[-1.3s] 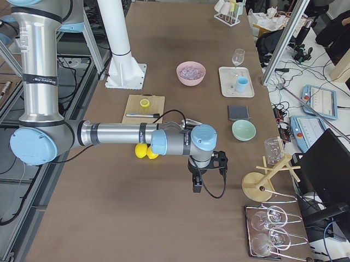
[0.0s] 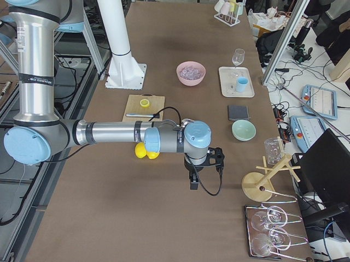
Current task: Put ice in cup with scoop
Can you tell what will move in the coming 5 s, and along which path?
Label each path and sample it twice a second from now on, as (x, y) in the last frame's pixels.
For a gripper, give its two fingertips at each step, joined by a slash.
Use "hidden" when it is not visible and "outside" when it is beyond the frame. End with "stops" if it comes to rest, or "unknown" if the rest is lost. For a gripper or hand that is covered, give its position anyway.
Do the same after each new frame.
metal scoop: (189, 126) (189, 126) (189, 126) (189, 126) (189, 126) (189, 125) (189, 125) (190, 125) (196, 116) (204, 106) (201, 95)
robot's left gripper: outside/(196, 4) (202, 11)/(197, 15) (201, 29)/(193, 31) (199, 44)/(190, 45) (199, 56)/(189, 58) (198, 64)/(188, 65) (197, 68)/(186, 69) (197, 69)/(186, 70) (197, 71)/(186, 71) stops
robot's right gripper: (192, 167)/(193, 186) (196, 150)/(197, 168) (193, 124)/(193, 140) (184, 113)/(183, 126) (174, 114)/(174, 126) (171, 118)/(171, 130) (169, 120)/(169, 130) (169, 125)/(169, 128) (175, 119)/(175, 122) (184, 112)/(185, 115) (190, 103)/(192, 105)

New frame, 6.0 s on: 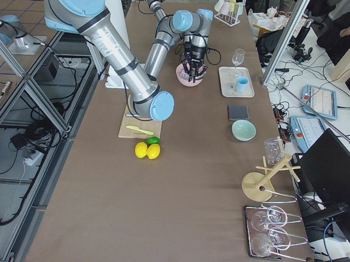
metal scoop: (189, 74) (190, 72) (190, 72) (190, 73) (190, 74) (191, 73) (191, 73) (194, 73) (195, 72) stops

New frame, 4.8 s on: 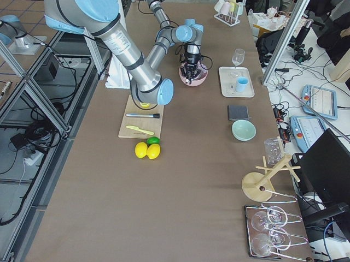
metal scoop: (196, 71) (197, 71) (197, 71) (198, 71) (198, 70) (198, 69) (197, 67) (197, 66) (201, 70) (213, 77) (228, 84)
robot's left gripper: (195, 72)/(184, 73) (198, 72)/(187, 72) (200, 72)/(189, 73) (200, 73)/(188, 74) (199, 74)/(188, 74) (199, 74)/(188, 75) (199, 74)/(188, 75) (200, 75)/(188, 75) (200, 75)/(188, 75) (202, 72)/(190, 72) (207, 52)/(196, 53)
robot's right gripper: (186, 84)/(189, 84) (186, 83)/(189, 84) (187, 83)/(190, 84) (187, 84)/(190, 85) (187, 84)/(190, 85) (186, 83)/(189, 84) (185, 83)/(188, 84) (186, 80)/(189, 81) (186, 83)/(189, 84) (197, 90)/(199, 92) (208, 92)/(210, 95)

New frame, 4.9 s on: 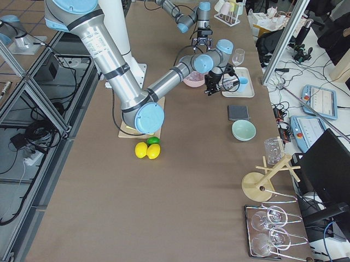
metal scoop: (227, 85) (231, 82) (234, 78) (237, 75) (236, 76) (235, 77) (235, 77) (236, 76) (237, 75) (236, 78) (227, 93)
robot's left gripper: (206, 57)/(195, 58) (211, 30)/(203, 33) (211, 10)/(206, 14) (204, 2)/(201, 7) outside/(195, 2) outside/(192, 0) outside outside stops
robot's right gripper: (207, 93)/(209, 95) (213, 87)/(214, 89) (217, 82)/(218, 84) (218, 80)/(220, 82) (219, 80)/(221, 82) (220, 78)/(222, 80) (221, 78)/(223, 80) (221, 78)/(223, 80) (222, 75)/(224, 77) (224, 76)/(226, 78) (212, 89)/(214, 91)

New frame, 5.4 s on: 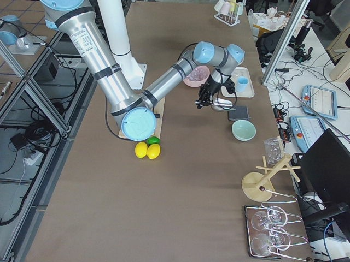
metal scoop: (220, 105) (213, 108) (205, 112) (198, 116) (194, 122) (194, 125) stops
robot's right gripper: (197, 105)/(198, 108) (188, 105)/(189, 108) (180, 109)/(180, 111) (176, 115)/(176, 118) (173, 121)/(173, 123) (173, 125)/(173, 127) (172, 125)/(172, 128) (172, 124)/(172, 129) (182, 119)/(181, 130) (205, 121)/(202, 135) (203, 151)/(204, 169)

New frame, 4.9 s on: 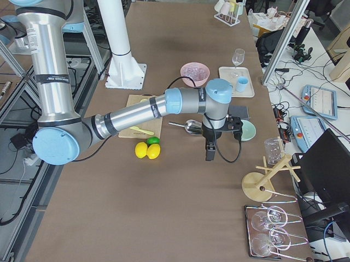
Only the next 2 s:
robot's right gripper: (207, 143)/(208, 161) (193, 169)/(192, 189) (192, 176)/(192, 197) (191, 178)/(191, 199) (189, 179)/(189, 200)

